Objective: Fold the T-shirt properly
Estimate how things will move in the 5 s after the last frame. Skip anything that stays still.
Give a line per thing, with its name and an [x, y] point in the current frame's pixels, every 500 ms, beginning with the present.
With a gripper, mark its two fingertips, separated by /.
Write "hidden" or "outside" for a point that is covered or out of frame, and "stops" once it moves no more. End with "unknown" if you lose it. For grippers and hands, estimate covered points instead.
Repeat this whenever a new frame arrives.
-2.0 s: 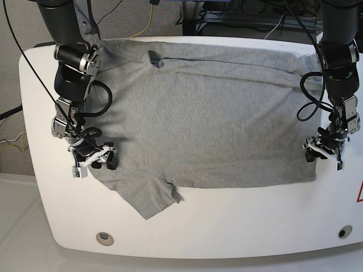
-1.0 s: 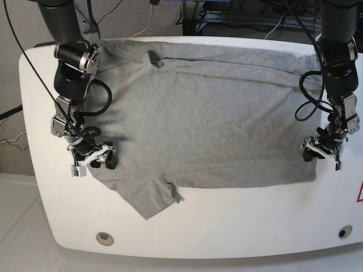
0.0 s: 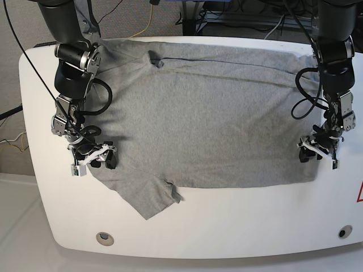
robot's right gripper: [113, 167]/[100, 165] [114, 167]/[101, 166] [116, 167]/[103, 166] [116, 167]/[103, 166] [116, 167]/[103, 166] [116, 170]/[103, 169] [119, 172]/[106, 172] [119, 169]/[106, 169] [115, 168]/[101, 168] [114, 168]/[101, 168] [111, 175]/[97, 174]

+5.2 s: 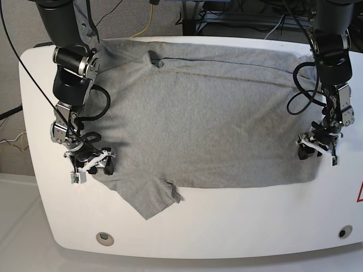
robot's left gripper: [316, 158]/[303, 160] [320, 156]/[307, 158] [317, 157]/[305, 159] [318, 157]/[305, 159] [313, 156]/[310, 157] [315, 156]/[306, 158] [310, 154]/[306, 154] [315, 153]/[302, 154] [317, 154]/[306, 155] [316, 153]/[308, 154] [315, 154]/[310, 154]
robot's right gripper: [111, 175]/[97, 175] [109, 172]/[95, 172] [112, 169]/[98, 169] [114, 168]/[100, 168] [114, 168]/[100, 167] [114, 167]/[100, 167] [114, 168]/[100, 168] [107, 172]/[93, 169] [112, 170]/[98, 169] [113, 171]/[99, 169] [110, 171]/[95, 169]

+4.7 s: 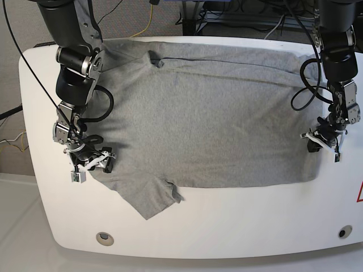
robot's left gripper: [312, 152]/[312, 152] [317, 156]/[304, 157] [317, 159]/[305, 160] [314, 158]/[305, 158] [315, 157]/[304, 157] [318, 156]/[305, 157] [313, 155]/[302, 156] [313, 155]/[301, 157] [308, 155]/[307, 155] stops
robot's right gripper: [109, 172]/[95, 170] [110, 171]/[96, 169] [114, 168]/[100, 166] [122, 168]/[109, 167] [124, 169]/[110, 168] [123, 169]/[109, 167] [128, 163]/[115, 162] stops

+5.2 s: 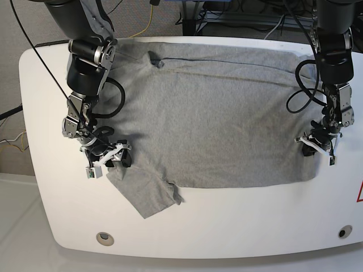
robot's right gripper: [127, 163]/[113, 163] [120, 168]/[106, 167] [111, 182]/[90, 181] [105, 183]/[83, 181] [101, 181]/[79, 179] [97, 172]/[77, 167] [95, 170]/[75, 165] [110, 170]/[89, 165] [113, 167]/[92, 164] [118, 167]/[97, 164] [115, 166]/[102, 164]

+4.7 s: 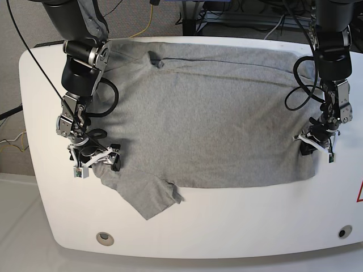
grey T-shirt: [196, 117] [197, 117] [197, 117] [197, 117] [196, 118] [194, 119] [191, 119] [187, 118] [184, 115] [180, 111] [175, 107]
robot's left gripper: [305, 151]/[304, 151] [305, 150]/[304, 150] [305, 150]/[304, 150] [305, 150]/[304, 150] [299, 152]/[298, 152] [298, 155]/[297, 155] [297, 159]/[296, 159] [296, 162]/[295, 162] [295, 158]/[294, 158] [299, 149]/[298, 149] [295, 140]/[294, 139]
robot's right gripper: [119, 167]/[98, 164] [111, 164]/[108, 164] [111, 164]/[110, 164] [111, 166]/[110, 166] [111, 168]/[110, 168] [109, 174]/[108, 174] [99, 174]/[98, 174] [94, 172]/[93, 172] [84, 172]/[83, 172] [78, 163]/[76, 163] [72, 150]/[70, 151]

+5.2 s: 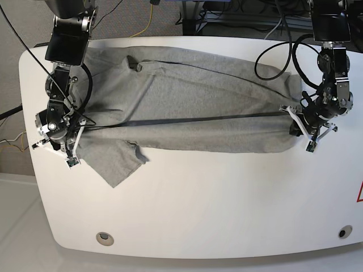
grey T-shirt: [174, 106] [161, 103] [158, 103] [156, 102] [154, 103] [153, 105] [157, 105] stops
robot's left gripper: [294, 137]/[293, 136] [294, 128]/[293, 128] [293, 120]/[292, 120] [292, 115]/[291, 115] [290, 114]/[289, 114] [291, 120]/[290, 120] [294, 140]/[293, 139] [300, 148]/[299, 147] [307, 153]/[293, 148] [301, 154]/[281, 148] [298, 154]/[279, 148]
robot's right gripper: [68, 144]/[67, 145] [57, 134]/[56, 134] [69, 116]/[67, 116] [74, 105]/[73, 105] [74, 107]/[73, 107] [74, 111]/[73, 111] [79, 114]/[78, 115] [79, 115]/[78, 115] [80, 115]/[79, 116] [80, 115]/[79, 116] [83, 117]/[74, 121]

